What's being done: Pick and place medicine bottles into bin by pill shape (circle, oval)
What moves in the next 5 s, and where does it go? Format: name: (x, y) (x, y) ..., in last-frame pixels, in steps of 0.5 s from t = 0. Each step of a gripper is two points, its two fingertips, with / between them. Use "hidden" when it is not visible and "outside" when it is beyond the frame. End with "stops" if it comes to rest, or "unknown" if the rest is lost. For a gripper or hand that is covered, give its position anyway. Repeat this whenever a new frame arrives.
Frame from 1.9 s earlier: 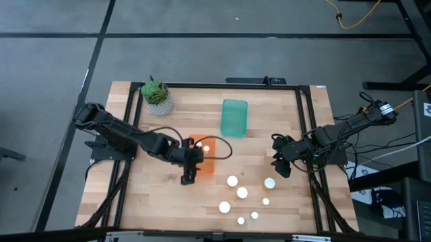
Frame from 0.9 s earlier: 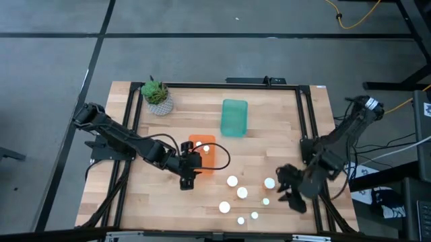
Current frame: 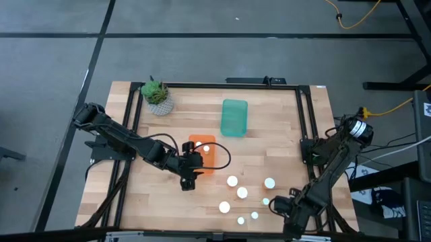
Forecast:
robot's left gripper: (203, 164)/(203, 172) (203, 163)/(204, 171) (203, 163)/(204, 171) (203, 163)/(204, 171) (203, 163)/(204, 171) (203, 163)/(204, 171) (203, 163)/(204, 171) (203, 163)/(203, 171) (202, 165)/(202, 174) (192, 166)/(192, 175) (185, 153)/(186, 162)
robot's right gripper: (287, 223)/(288, 214) (286, 222)/(286, 213) (280, 217)/(280, 205) (274, 209)/(272, 198) (270, 206)/(267, 195) (267, 208)/(263, 197) (266, 206)/(264, 199) (265, 203)/(263, 198) (252, 192)/(250, 186) (233, 170)/(232, 164) (215, 169)/(213, 164)

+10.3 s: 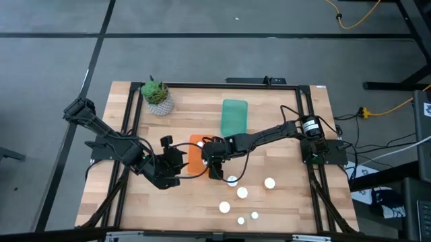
robot's right gripper: (207, 165)/(208, 159) (208, 167)/(208, 161) (206, 168)/(206, 161) (220, 171)/(220, 164) (258, 179)/(256, 172) (285, 185)/(287, 177) (292, 188)/(295, 182) (289, 187)/(294, 178) (282, 191)/(285, 180) (272, 188)/(273, 177) (267, 190)/(267, 178)

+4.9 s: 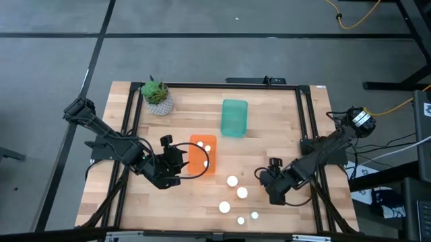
large amber pill bottle: hidden hidden hidden hidden hidden (239, 134) (233, 111) stops
robot's right gripper: (267, 189)/(267, 178) (267, 190)/(267, 178) (265, 191)/(265, 179) (265, 190)/(265, 180) (259, 179)/(258, 169) (239, 138)/(239, 128) (234, 115)/(235, 107) (231, 116)/(233, 109) (231, 116)/(233, 108) (230, 114)/(232, 105) (240, 114)/(243, 105)

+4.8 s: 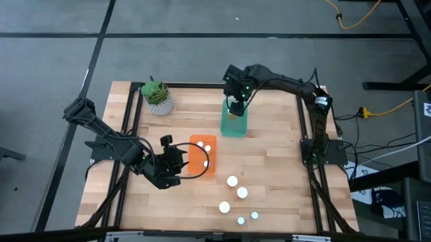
robot's right gripper: (234, 110)/(237, 102) (251, 126)/(253, 116) (274, 160)/(276, 150) (268, 179)/(269, 169) (256, 180)/(253, 168) (252, 178)/(250, 166) (251, 179)/(249, 167) (248, 177)/(247, 164) (247, 179)/(246, 165) (254, 195)/(252, 181) (247, 199)/(245, 185)

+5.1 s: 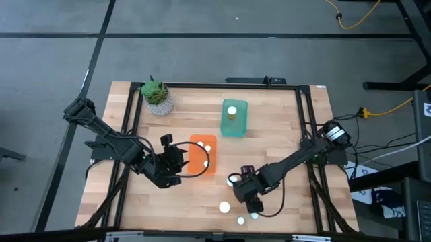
large amber pill bottle: hidden hidden hidden hidden hidden hidden (240, 133) (236, 120) (234, 117) hidden hidden
robot's right gripper: (246, 200)/(244, 186) (243, 200)/(241, 186) (241, 198)/(239, 184) (240, 196)/(239, 186) (244, 192)/(244, 182) (249, 163)/(251, 153) (237, 138)/(239, 128) (236, 123)/(239, 114) (234, 122)/(237, 114) (230, 123)/(233, 116) (228, 123)/(231, 116)

